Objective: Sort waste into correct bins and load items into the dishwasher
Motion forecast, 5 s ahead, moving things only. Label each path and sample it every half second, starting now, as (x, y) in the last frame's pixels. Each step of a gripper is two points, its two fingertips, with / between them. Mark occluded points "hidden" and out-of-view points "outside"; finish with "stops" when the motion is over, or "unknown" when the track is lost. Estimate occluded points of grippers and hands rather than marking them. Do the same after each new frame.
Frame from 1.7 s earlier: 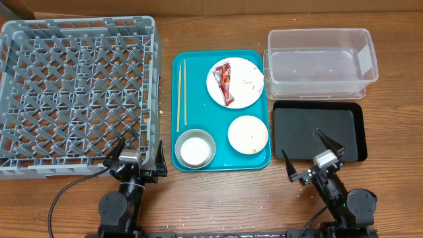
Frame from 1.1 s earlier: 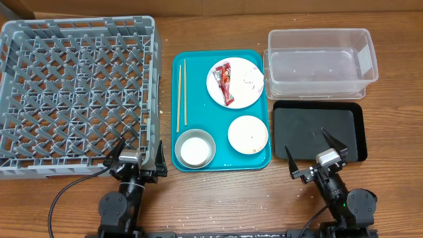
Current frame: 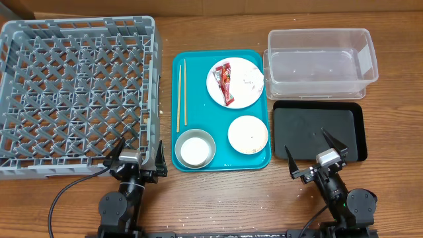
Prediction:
robot's left gripper: (125, 139)/(160, 141) (125, 139)/(160, 141) (125, 139)/(160, 141) (125, 139)/(160, 141) (125, 139)/(160, 141) (125, 139)/(160, 141) (125, 139)/(160, 141) (125, 138)/(160, 141) (139, 131)/(174, 145) (133, 113)/(171, 119) (150, 112)/(183, 114)
robot's right gripper: (286, 146)/(320, 129) (286, 145)/(320, 129) (286, 145)/(320, 129) (286, 145)/(321, 129) (286, 145)/(321, 129) (286, 145)/(321, 129) (286, 145)/(321, 129) (286, 145)/(321, 129) (279, 156)/(313, 130) (286, 133)/(315, 114) (256, 101)/(285, 100)

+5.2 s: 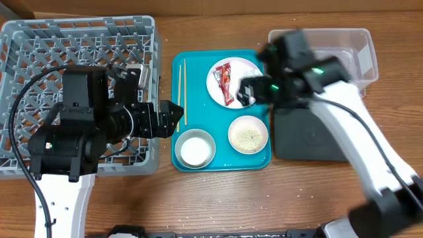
red snack wrapper: (224, 83) (224, 83) (254, 53) (283, 45) (290, 65) (285, 64) hidden hidden hidden (304, 61) (304, 61)
crumpled white napkin: (252, 81) hidden hidden (252, 81) (252, 81) hidden hidden hidden (287, 72) stops
robot's right gripper: (233, 91)/(264, 88) (220, 80)/(238, 78) (231, 88)/(231, 88) (285, 59)/(301, 62) (233, 67)/(256, 64) (239, 78)/(261, 74) (245, 90)/(246, 90) (267, 49)/(267, 49) (268, 65)/(290, 66) (227, 117)/(248, 115) (226, 135)/(240, 134)

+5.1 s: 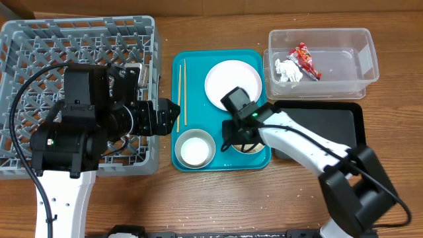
small white bowl: (248, 135) (263, 130) (278, 125) (290, 122) (297, 122) (302, 121) (277, 121) (247, 129) stops
white rice: (249, 139) (266, 136) (283, 133) (296, 133) (305, 137) (313, 141) (314, 137) stops
robot's left gripper: (144, 109)/(178, 110) (144, 109)/(178, 110) (144, 109)/(178, 110) (144, 109)/(178, 110) (144, 109)/(178, 110) (144, 109)/(178, 110) (144, 109)/(178, 110) (144, 109)/(178, 110) (144, 108)/(178, 110) (154, 117)/(186, 115) (116, 135)/(151, 123)
robot's right gripper: (225, 138)/(237, 137) (233, 133)/(233, 133) (259, 110)/(259, 110) (289, 118)/(289, 118) (306, 121)/(306, 121) (306, 116)/(306, 116) (271, 109)/(271, 109) (232, 137)/(232, 136) (224, 127)/(248, 120) (218, 117)/(248, 107) (206, 139)/(223, 134)

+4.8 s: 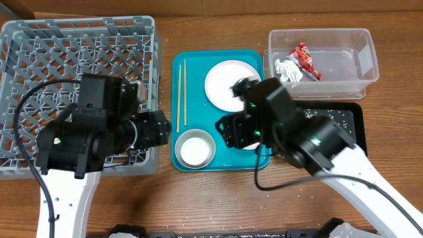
white cup: (195, 151) (200, 138) (204, 124) (205, 127) (204, 141) (203, 128) (206, 121) (192, 114) (129, 131) (87, 140) (78, 136)
robot's left gripper: (141, 133)/(169, 127) (104, 148)/(142, 134) (115, 127)/(152, 117) (185, 102)/(201, 112) (199, 113)/(197, 134) (200, 116)/(197, 135) (199, 116)/(200, 131) (190, 114)/(198, 122) (109, 140)/(128, 128) (75, 152)/(99, 136) (72, 149)/(93, 131)
robot's right gripper: (216, 128)/(236, 121) (202, 145)/(213, 142) (212, 140)/(213, 140) (232, 114)/(232, 114) (215, 125)/(215, 125) (217, 110)/(217, 110) (212, 119)/(226, 89) (224, 105)/(241, 78) (231, 122)/(248, 99) (233, 130)/(251, 109) (234, 133)/(252, 112)

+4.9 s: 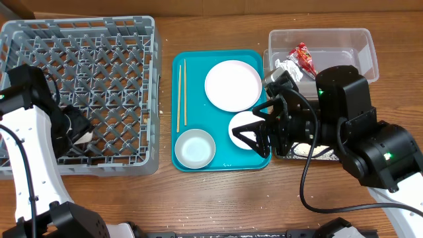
white cup: (78, 136) (77, 137) (76, 137) (75, 137) (76, 134) (144, 122) (184, 139) (191, 143) (192, 141) (192, 141) (201, 131)
robot's left gripper: (71, 149)/(90, 132) (67, 147)/(90, 129) (60, 144)/(79, 129) (76, 133)/(82, 128) (87, 127)/(88, 127) (154, 113)/(155, 113) (200, 131)/(205, 131) (178, 128)/(200, 125) (119, 128)/(150, 117) (114, 137)/(148, 125) (122, 116)/(162, 105)
robot's right gripper: (234, 132)/(252, 112) (235, 134)/(253, 113) (236, 136)/(254, 116) (236, 137)/(254, 118) (236, 137)/(254, 118) (236, 136)/(254, 117) (236, 137)/(254, 118) (237, 125)/(257, 116) (201, 133)/(217, 128) (201, 137)/(209, 135) (214, 134)/(214, 134)

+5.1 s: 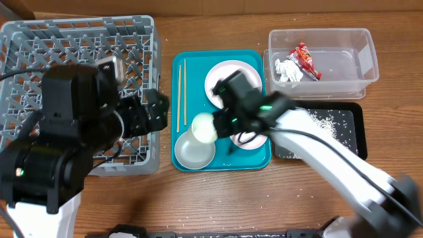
white cup: (203, 129) (224, 134) (225, 132) (225, 128) (221, 126) (188, 114) (125, 128) (83, 149) (93, 150) stops
robot's left gripper: (131, 108)/(170, 100) (189, 96)/(208, 106) (214, 114)/(213, 134) (221, 122)/(218, 140) (220, 125)/(219, 138) (180, 116)/(193, 117) (85, 137)/(101, 122) (75, 159)/(88, 142) (78, 162)/(95, 136) (82, 124)/(106, 110) (99, 136)/(142, 140)
robot's right gripper: (217, 122)/(217, 122) (247, 114)/(247, 114) (239, 115)/(239, 115) (236, 108)/(236, 108) (236, 108)/(235, 104) (266, 87)/(270, 69) (262, 112)/(286, 114) (266, 115)/(293, 117) (265, 116)/(293, 118) (264, 103)/(288, 103) (235, 120)/(255, 116)

